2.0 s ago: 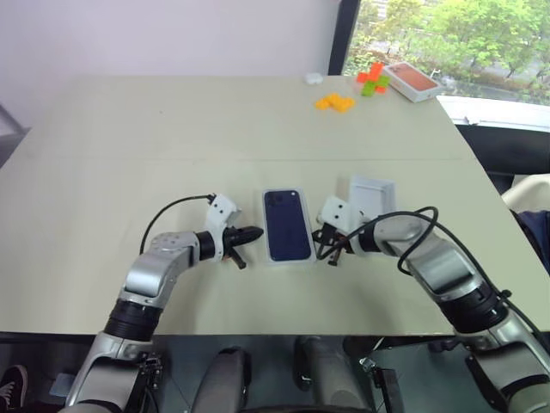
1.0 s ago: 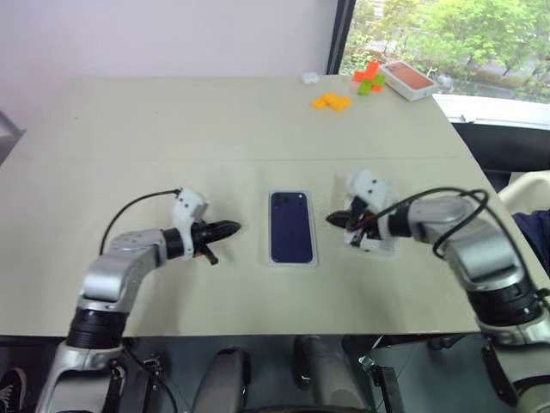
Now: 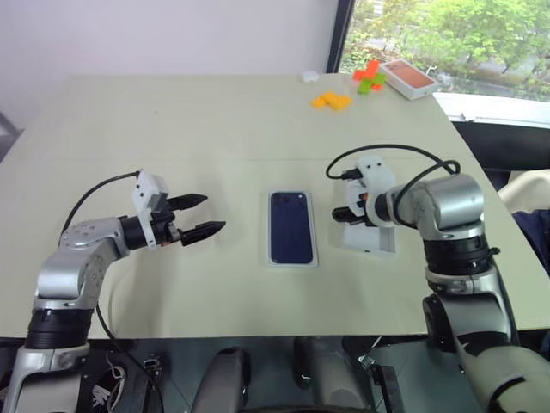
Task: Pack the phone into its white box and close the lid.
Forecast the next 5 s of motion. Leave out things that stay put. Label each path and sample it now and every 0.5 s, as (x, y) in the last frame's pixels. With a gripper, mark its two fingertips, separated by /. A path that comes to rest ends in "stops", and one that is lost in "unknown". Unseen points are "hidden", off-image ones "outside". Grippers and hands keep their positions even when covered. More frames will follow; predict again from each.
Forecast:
white box lid with blue phone print: (371, 215) (370, 209) (284, 130) (248, 163) (250, 186) (249, 214) (250, 213) (252, 212) (255, 212) (266, 213) (274, 217)
left gripper: (208, 197)/(226, 223) (207, 192)/(227, 217) (190, 175)/(212, 196) (190, 171)/(212, 192) (191, 174)/(213, 194) (196, 178)/(218, 197) (203, 185)/(219, 199) (211, 192)/(221, 201) (231, 203)/(231, 205) (256, 208)/(255, 209) (269, 208)/(267, 210)
right gripper: (333, 213)/(336, 217) (341, 210)/(345, 213) (275, 130)/(282, 137) (240, 162)/(248, 169) (243, 174)/(252, 182) (239, 198)/(248, 204) (241, 197)/(250, 203) (244, 196)/(252, 203) (248, 196)/(256, 203) (266, 196)/(273, 203) (293, 197)/(306, 198)

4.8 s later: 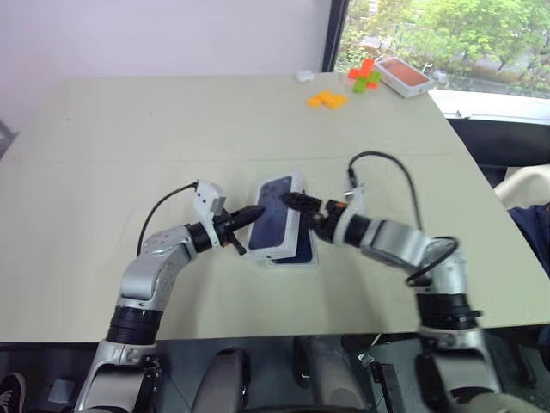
white box lid with blue phone print: (275, 215) (272, 220) (272, 220) (282, 219) (295, 219) (296, 220) (298, 221) (296, 219) stops
left gripper: (265, 208)/(263, 210) (276, 208)/(274, 211) (239, 201)/(237, 204) (246, 209)/(245, 212) (267, 219)/(266, 221) (268, 222)/(266, 224) (269, 224)/(268, 226) (267, 232)/(266, 234) (261, 246)/(260, 249) (253, 234)/(252, 237) (256, 208)/(255, 211)
right gripper: (281, 197)/(289, 203) (311, 197)/(333, 189) (308, 205)/(315, 206) (311, 206)/(313, 209) (315, 206)/(317, 209) (318, 217)/(319, 219) (320, 224)/(322, 226) (320, 228)/(321, 230) (319, 230)/(321, 233) (325, 223)/(327, 226) (328, 208)/(330, 211)

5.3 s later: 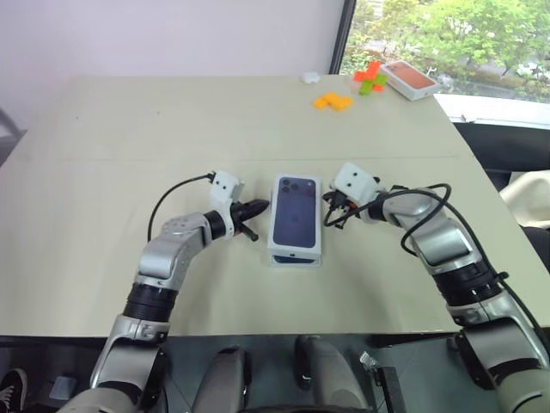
white box lid with blue phone print: (295, 217) (300, 219) (293, 225) (295, 225) (293, 226) stops
left gripper: (270, 202)/(268, 205) (272, 215)/(270, 218) (261, 216)/(260, 219) (271, 189)/(269, 192) (269, 216)/(268, 218) (253, 200)/(252, 203) (263, 210)/(261, 213) (266, 211)/(265, 214) (266, 211)/(265, 214) (267, 212)/(265, 215) (268, 206)/(266, 208)
right gripper: (322, 196)/(324, 199) (318, 203)/(320, 206) (314, 212)/(315, 214) (309, 200)/(312, 202) (311, 222)/(313, 223) (323, 208)/(325, 211) (316, 208)/(318, 211) stops

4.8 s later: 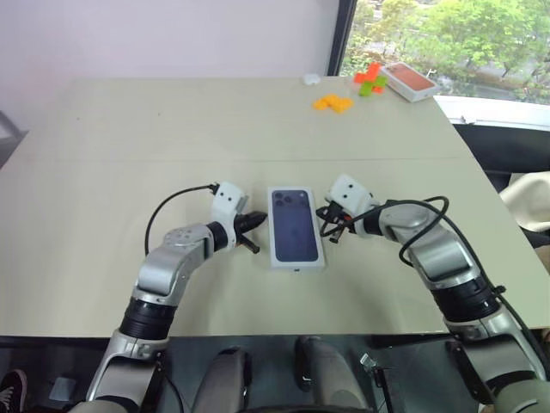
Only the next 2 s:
left gripper: (267, 214)/(266, 217) (268, 193)/(267, 196) (272, 188)/(270, 190) (269, 219)/(267, 221) (264, 240)/(262, 243)
right gripper: (315, 212)/(317, 214) (314, 195)/(316, 198) (305, 194)/(308, 197) (309, 225)/(311, 227) (310, 244)/(313, 246)

